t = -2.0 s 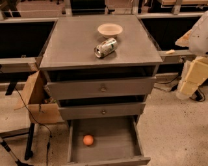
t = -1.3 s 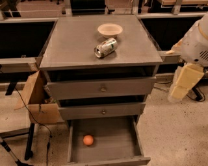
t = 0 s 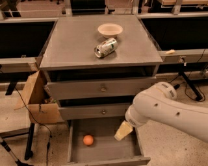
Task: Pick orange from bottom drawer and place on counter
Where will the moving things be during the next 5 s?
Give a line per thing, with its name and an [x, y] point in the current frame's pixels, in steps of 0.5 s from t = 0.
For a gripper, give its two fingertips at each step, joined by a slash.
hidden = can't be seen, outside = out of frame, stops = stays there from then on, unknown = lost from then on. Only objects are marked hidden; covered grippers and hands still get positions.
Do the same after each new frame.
robot gripper with yellow fingers: [117, 138]/[130, 113] [116, 134]/[129, 112] [112, 133]/[124, 114] [106, 134]/[119, 117] [101, 135]/[113, 121] [87, 135]/[101, 124] [77, 141]/[92, 130] [77, 142]/[92, 130] [76, 142]/[91, 131] [74, 142]/[90, 131] [73, 142]/[90, 132]

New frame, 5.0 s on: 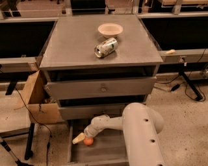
orange: [88, 140] [88, 140] [88, 140] [88, 140] [88, 140] [88, 140] [86, 141] [88, 141] [92, 139] [101, 135] [111, 128]
robot gripper with yellow fingers: [73, 142]/[90, 132] [74, 139]/[91, 131] [76, 138]/[91, 131] [77, 138]/[92, 131] [79, 138]/[93, 132] [79, 141]/[92, 133] [81, 142]/[91, 136] [82, 142]/[92, 136] [86, 141]/[96, 135] [95, 137]/[105, 131] [105, 131]/[116, 124]

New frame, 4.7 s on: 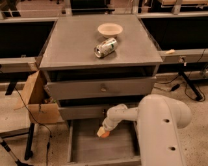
orange: [104, 132] [115, 126] [119, 122] [121, 120] [132, 118] [146, 113] [153, 99] [155, 89] [151, 81] [144, 65] [133, 51]
robot gripper with yellow fingers: [98, 135]/[109, 128] [109, 129]/[119, 121] [113, 126]/[124, 118] [115, 124]/[126, 115] [125, 123]/[137, 113] [138, 118]/[151, 108] [144, 106]/[159, 92] [145, 97]/[161, 82] [141, 89]/[158, 73] [134, 73]/[150, 58] [123, 58]/[140, 44]

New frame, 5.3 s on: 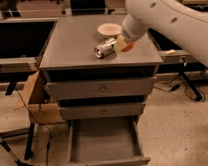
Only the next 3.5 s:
orange: [126, 43] [126, 40] [127, 36] [130, 39] [131, 42] [132, 42] [135, 42] [137, 42]
robot gripper with yellow fingers: [116, 50]/[134, 37] [117, 44]/[135, 34] [118, 39]/[137, 31] [121, 41]/[140, 36] [122, 43]/[140, 40] [123, 44]/[141, 40] [125, 45]/[147, 42] [119, 44]/[153, 41]

